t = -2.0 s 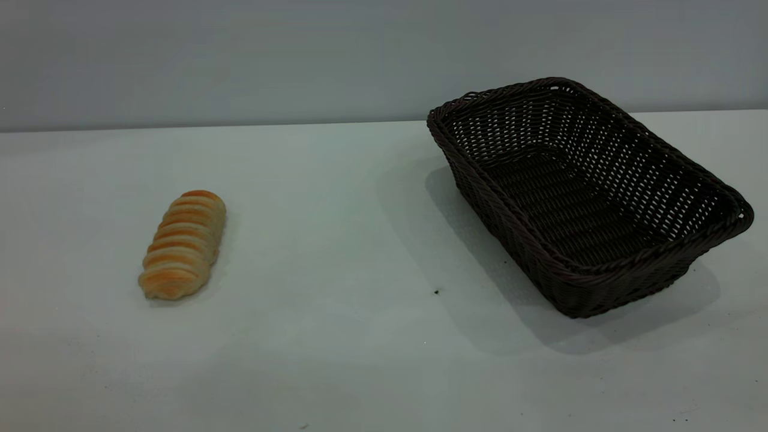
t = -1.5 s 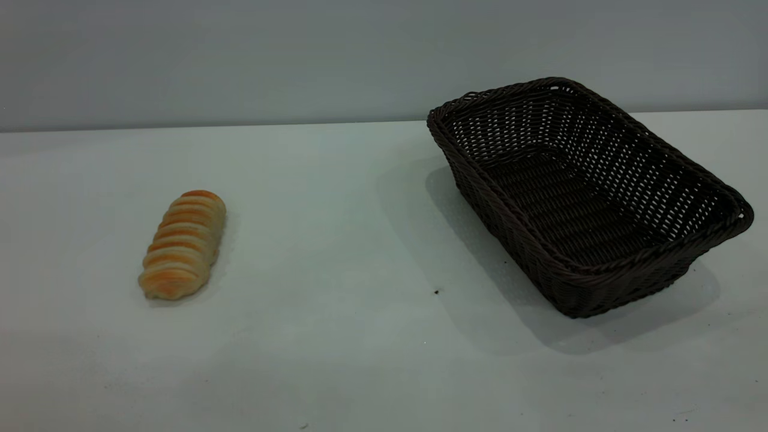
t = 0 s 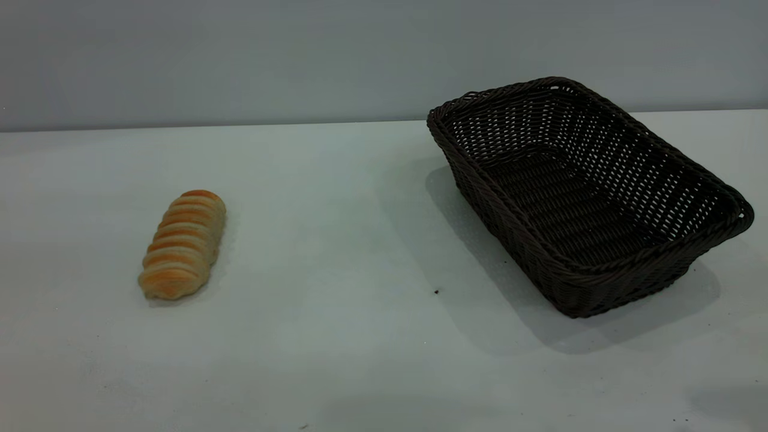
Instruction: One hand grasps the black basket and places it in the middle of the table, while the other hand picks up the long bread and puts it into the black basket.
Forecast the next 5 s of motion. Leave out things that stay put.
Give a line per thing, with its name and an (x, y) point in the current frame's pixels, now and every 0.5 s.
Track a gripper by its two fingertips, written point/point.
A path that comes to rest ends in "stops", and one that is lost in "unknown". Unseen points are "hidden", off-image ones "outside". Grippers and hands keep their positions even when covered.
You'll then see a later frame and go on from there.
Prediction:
black wicker basket: (583, 197) (583, 197) (570, 193) (535, 183) (501, 173) (407, 181) (391, 223) (397, 227) stops
robot's left gripper: outside outside outside outside outside outside outside outside/(0, 114) (49, 187)/(108, 189) (138, 215)/(187, 217) (164, 252)/(189, 253)
robot's right gripper: outside (664, 222)/(732, 261) (618, 243)/(668, 291) (629, 274)/(649, 301) (611, 246)/(618, 253) (533, 206)/(541, 209) (520, 230)/(527, 232) (535, 170)/(573, 171) outside outside outside

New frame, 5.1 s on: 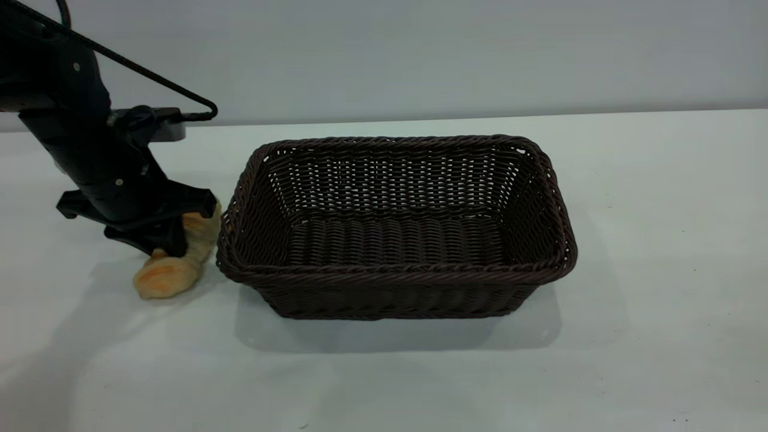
long ridged bread: (181, 246) (158, 92) (310, 152) (382, 222) (378, 238) stops
robot's left gripper: (166, 253)/(180, 253) (123, 101)/(131, 102) (348, 136)/(354, 140) (364, 195)/(393, 219) (278, 29)/(325, 62) outside outside outside outside outside outside

